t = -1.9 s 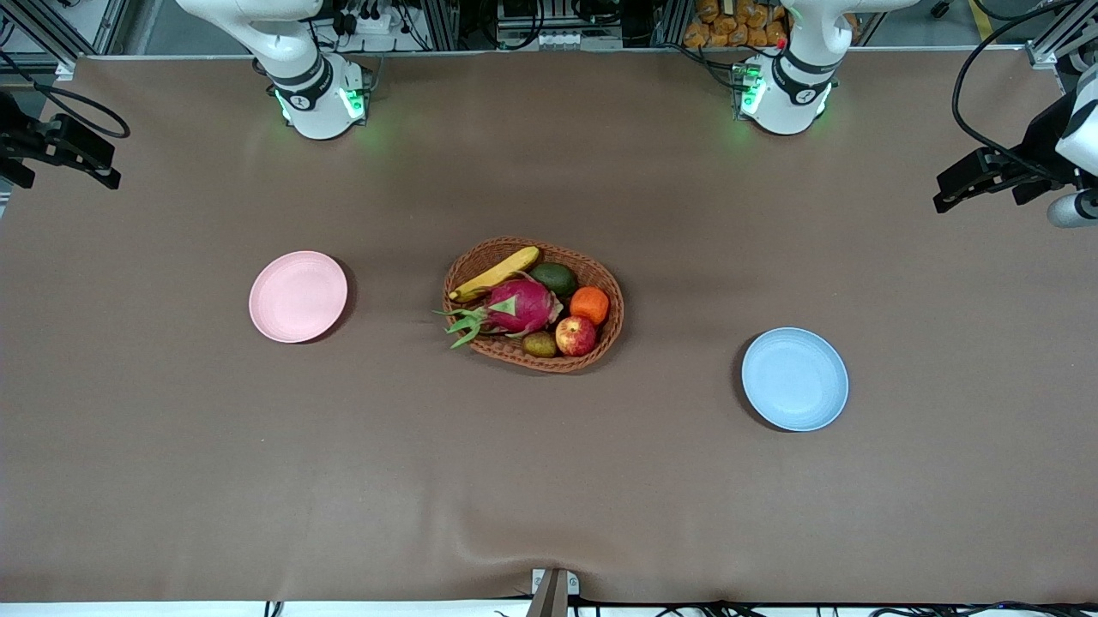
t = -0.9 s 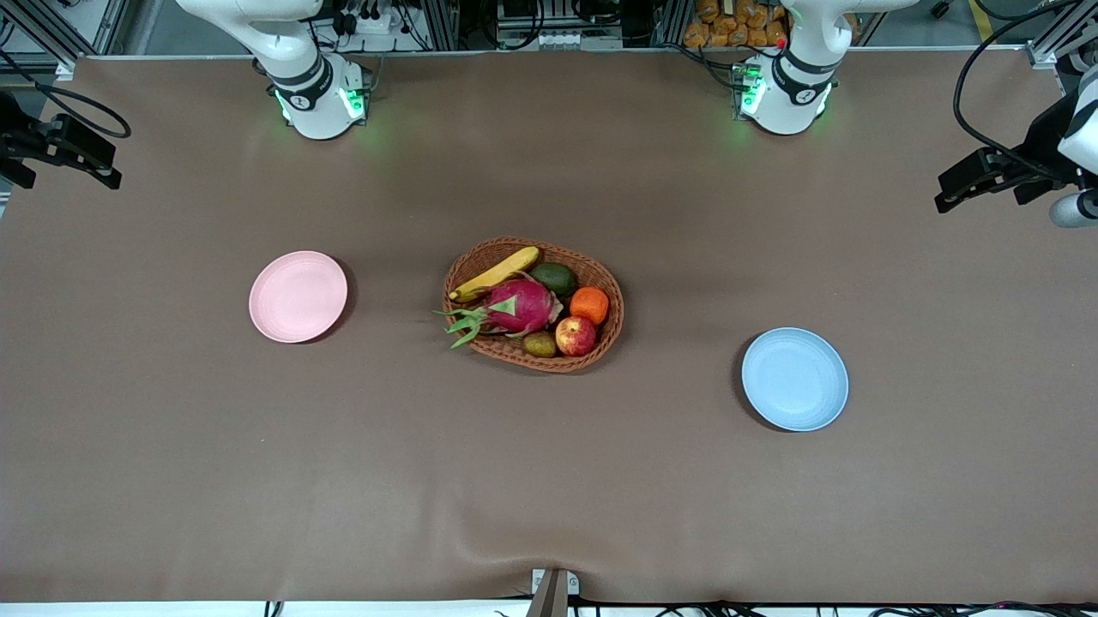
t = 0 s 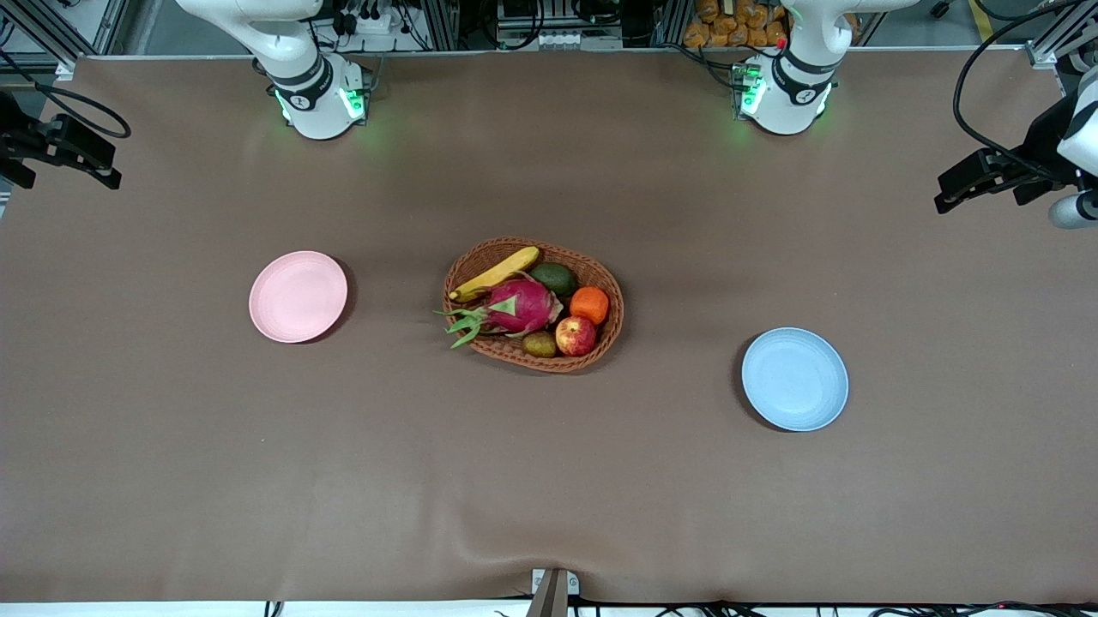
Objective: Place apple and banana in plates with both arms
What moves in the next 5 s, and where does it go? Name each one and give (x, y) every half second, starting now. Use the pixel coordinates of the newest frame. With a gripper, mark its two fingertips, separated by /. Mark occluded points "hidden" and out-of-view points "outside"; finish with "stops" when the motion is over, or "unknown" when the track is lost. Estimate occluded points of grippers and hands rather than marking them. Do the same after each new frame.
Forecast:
robot's left gripper: (941, 208)/(1013, 199) (935, 211)/(1006, 202) (926, 213)/(998, 206) (881, 228)/(950, 226) (821, 253)/(886, 250) (728, 284)/(788, 279) (661, 314)/(717, 312) (603, 327)/(655, 320) (577, 334)/(625, 323) (558, 336)/(603, 323) (554, 336)/(598, 323)

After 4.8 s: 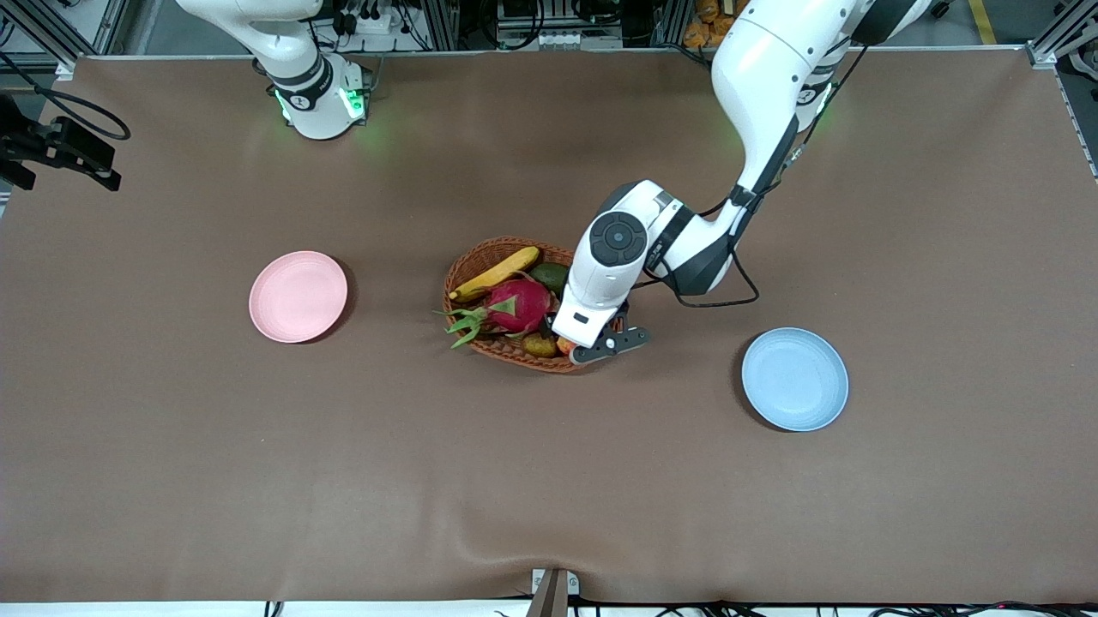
red apple: (576, 336) (576, 336) (576, 336) (576, 338) (598, 343) (680, 350) (758, 355) (813, 346) (809, 350) (805, 357) (800, 362)
robot's left gripper: (555, 336)/(599, 322) (554, 339)/(598, 325) (555, 339)/(598, 326) (557, 341)/(591, 330) (566, 352)/(601, 340) (638, 357)/(678, 346) (748, 360)/(789, 354) (794, 350)/(833, 345) (794, 355)/(830, 348) (788, 362)/(824, 356) (784, 365)/(819, 359)
robot's right gripper: (35, 183)/(114, 184) (35, 183)/(114, 184) (35, 183)/(114, 184) (35, 183)/(114, 184) (35, 183)/(114, 184) (38, 185)/(116, 186) (82, 210)/(156, 207) (196, 243)/(257, 243) (300, 255)/(345, 280) (386, 260)/(422, 294) (416, 267)/(439, 293)

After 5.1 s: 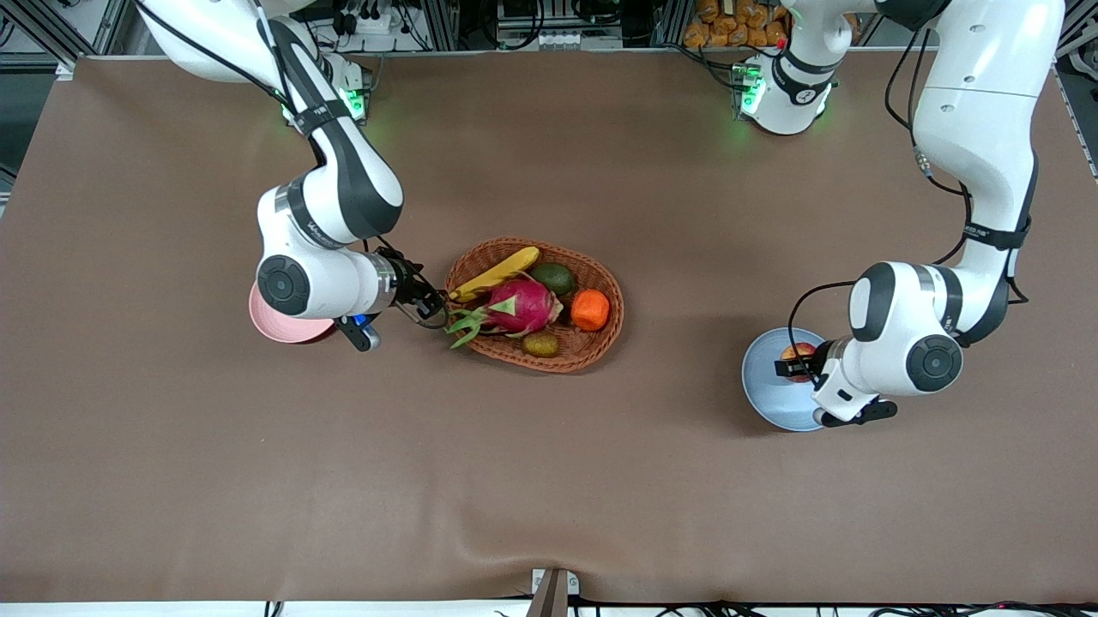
yellow banana: (496, 273) (496, 273) (496, 273) (496, 273) (496, 273) (477, 264) (429, 252) (316, 269) (297, 292) stops
robot's left gripper: (782, 366)/(817, 360) (779, 371)/(823, 363) (808, 377)/(856, 370) (882, 345)/(941, 340) (911, 275)/(978, 267) (928, 239)/(1000, 230) (936, 226)/(1010, 219) (941, 219)/(1017, 213) (936, 210)/(1011, 204) (933, 203)/(1006, 197) (932, 200)/(1005, 194)
robot's right gripper: (421, 269)/(442, 293) (436, 277)/(457, 300) (444, 287)/(459, 304) (448, 289)/(458, 301) (451, 293)/(455, 298) (446, 284)/(450, 288) (390, 281)/(395, 284) (266, 313)/(272, 313) (270, 327)/(276, 327) stops

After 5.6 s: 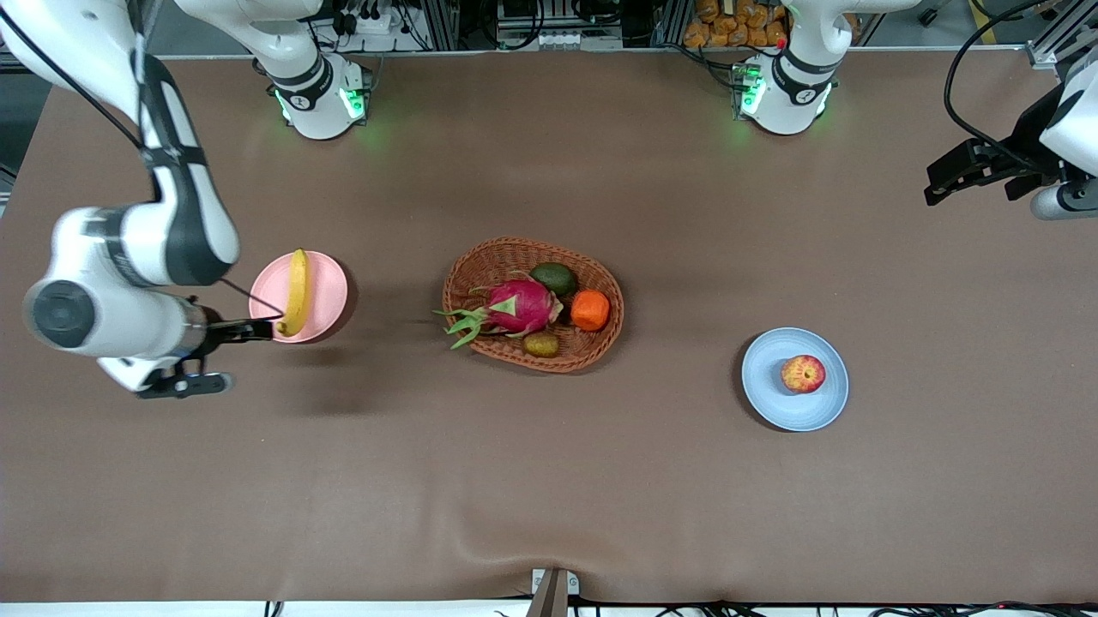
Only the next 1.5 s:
robot's right gripper: (213, 338)/(265, 334) (120, 315)/(186, 307) (35, 235)/(113, 225) (51, 182)/(127, 176)

